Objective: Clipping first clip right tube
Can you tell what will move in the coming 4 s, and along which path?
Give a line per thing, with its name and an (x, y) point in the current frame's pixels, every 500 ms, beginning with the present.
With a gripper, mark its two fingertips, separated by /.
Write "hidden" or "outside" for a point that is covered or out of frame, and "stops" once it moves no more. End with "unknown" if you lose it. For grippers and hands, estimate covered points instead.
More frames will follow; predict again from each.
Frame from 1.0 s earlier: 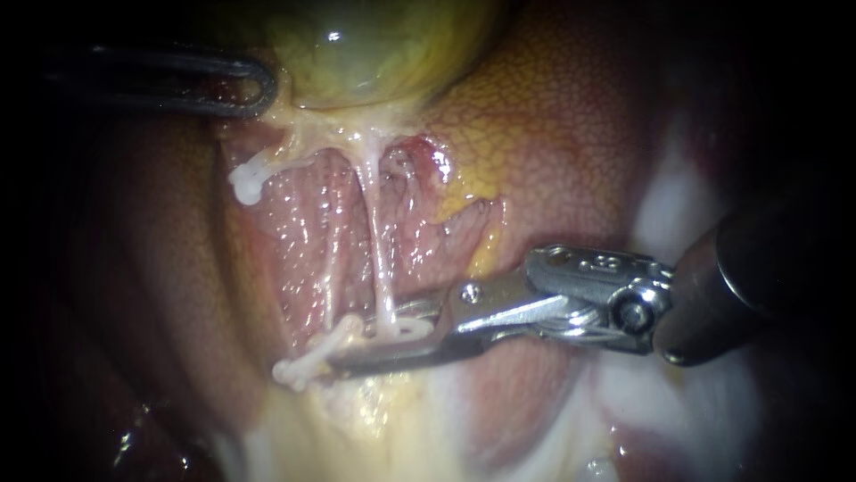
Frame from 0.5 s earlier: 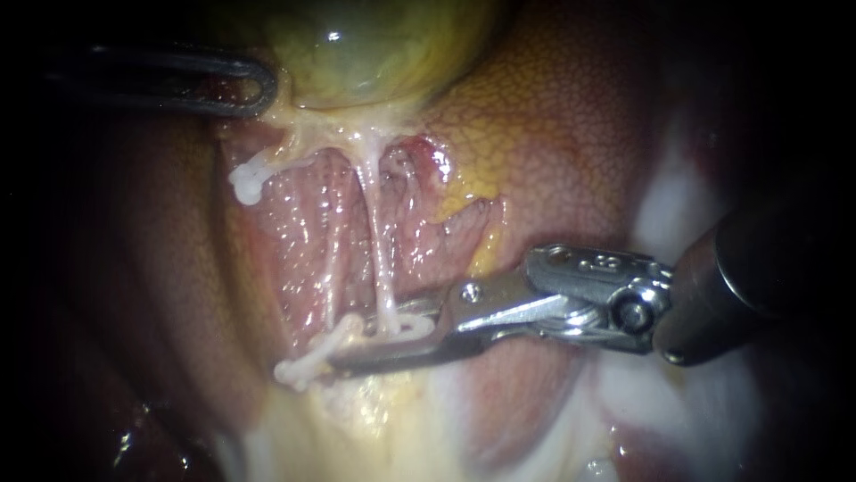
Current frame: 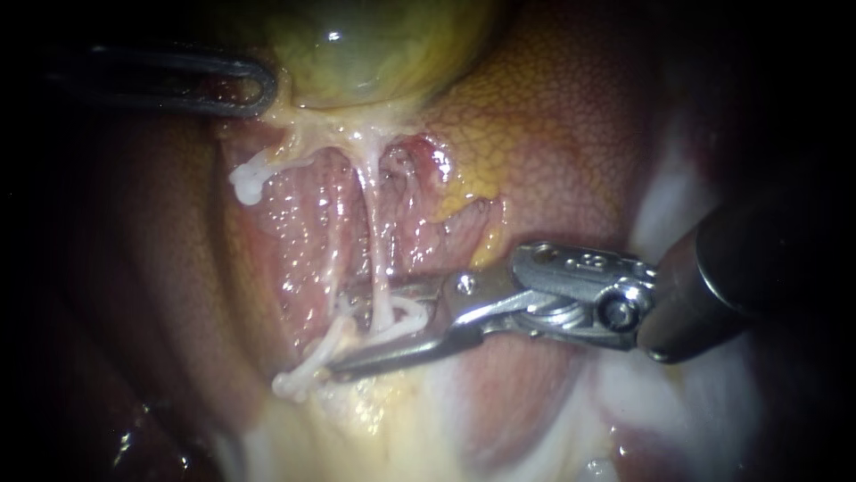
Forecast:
white surgical clip: (381, 323) (391, 309) (392, 297) (393, 292) (394, 311) (395, 330) (392, 343) (374, 315) (373, 307)
white clip on duct stump: (314, 360) (326, 351) (326, 349) (325, 350) (326, 362) (327, 374) (327, 384) (325, 363) (326, 357)
right gripper: (341, 297)/(328, 371) (345, 284)/(345, 359) (342, 272)/(351, 348) (340, 267)/(356, 343) (339, 288)/(357, 364) (338, 309)/(359, 386) (333, 324)/(355, 398) (314, 318)/(320, 348) (314, 314)/(316, 334)

